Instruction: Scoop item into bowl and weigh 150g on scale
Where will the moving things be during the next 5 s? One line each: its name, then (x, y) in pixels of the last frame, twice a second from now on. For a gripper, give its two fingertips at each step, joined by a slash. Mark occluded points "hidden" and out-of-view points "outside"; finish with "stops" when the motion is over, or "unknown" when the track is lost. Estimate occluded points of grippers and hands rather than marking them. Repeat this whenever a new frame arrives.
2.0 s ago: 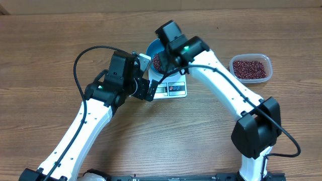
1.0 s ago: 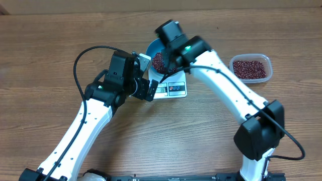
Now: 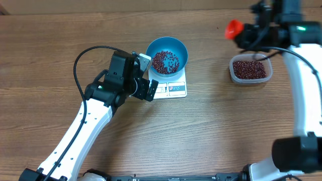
red measuring scoop: (235, 31) (268, 32) (268, 32) (267, 33) (268, 33) (270, 37) (270, 49) (262, 61) (260, 63) (257, 64) (251, 65)
robot's left gripper: (134, 76)/(157, 85) (139, 82)/(157, 99) (133, 79)/(153, 97) (133, 88)/(152, 104) (133, 88)/(152, 104) (133, 85)/(153, 101) stops
robot's right gripper: (238, 40)/(238, 40) (267, 42)/(267, 42) (267, 42)/(267, 42) (266, 43)/(266, 43) (268, 44)/(268, 44) (270, 45)/(270, 45) (269, 59)/(269, 59) (264, 64)/(264, 64) (262, 70)/(262, 70) (256, 75)/(256, 75) (246, 77)/(246, 77)

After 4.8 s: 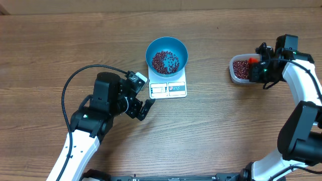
red measuring scoop: (254, 64) (246, 67) (247, 68) (248, 68) (248, 67) (253, 68) (250, 65) (234, 58) (217, 51) (193, 54) (173, 56)
robot's right gripper: (249, 76)/(249, 76) (242, 77)/(242, 77) (247, 78)/(247, 78) (242, 77)/(242, 77) (240, 76)/(240, 76) (252, 79)/(252, 79) (254, 77)/(254, 77) (249, 74)/(249, 74) (217, 64)/(217, 64) (184, 64)/(184, 64) (174, 70)/(174, 70)

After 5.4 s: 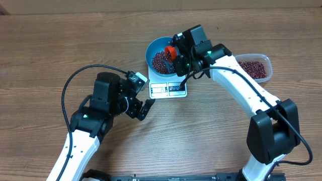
red measuring scoop: (172, 55) hidden hidden hidden (209, 42) (246, 43) (257, 54) (251, 63) (251, 68) (252, 71) (254, 72)
robot's right gripper: (176, 65)/(176, 65) (175, 64)/(175, 64) (177, 61)/(177, 61) (178, 58)/(178, 58) (207, 51)/(207, 51) (255, 55)/(255, 55) (254, 61)/(254, 61) (251, 65)/(251, 65) (245, 66)/(249, 75) (244, 67)/(253, 84) (264, 71)/(274, 90)

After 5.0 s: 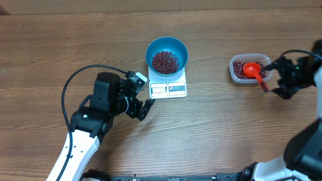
robot's right gripper: (264, 71)/(274, 90) (291, 77)/(299, 97) (271, 88)/(275, 103) (264, 90)/(266, 100) (261, 82)/(261, 91) (263, 79)/(264, 89) (259, 77)/(260, 85) (261, 75)/(261, 83) (259, 75)/(259, 80) (250, 73)/(251, 78) (253, 74)/(252, 78)

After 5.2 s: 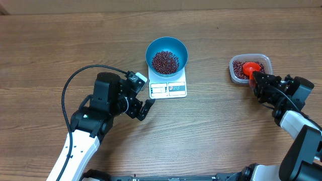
robot's right gripper: (253, 73)/(252, 78) (253, 73)/(251, 79) (252, 75)/(251, 79) (263, 76)/(262, 83) (251, 80)/(250, 93) (250, 76)/(248, 89) (250, 76)/(249, 83) (250, 77)/(249, 81) (248, 77)/(248, 84) (252, 78)/(252, 85) (256, 77)/(256, 82)

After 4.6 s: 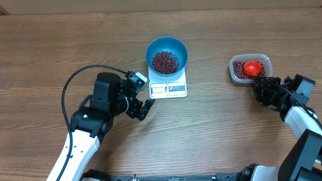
red measuring scoop: (253, 71) (254, 71) (254, 71) (261, 62) (275, 49) (267, 49) (261, 61) (255, 64) (249, 68) (245, 70) (242, 70)
robot's right gripper: (253, 78)/(252, 85) (257, 78)/(257, 82) (257, 79)/(257, 79) (260, 74)/(260, 74) (278, 56)/(278, 56) (270, 59)/(270, 59) (266, 68)/(266, 68) (260, 75)/(260, 75) (249, 75)/(249, 75) (247, 77)/(247, 77) (245, 79)/(245, 79)

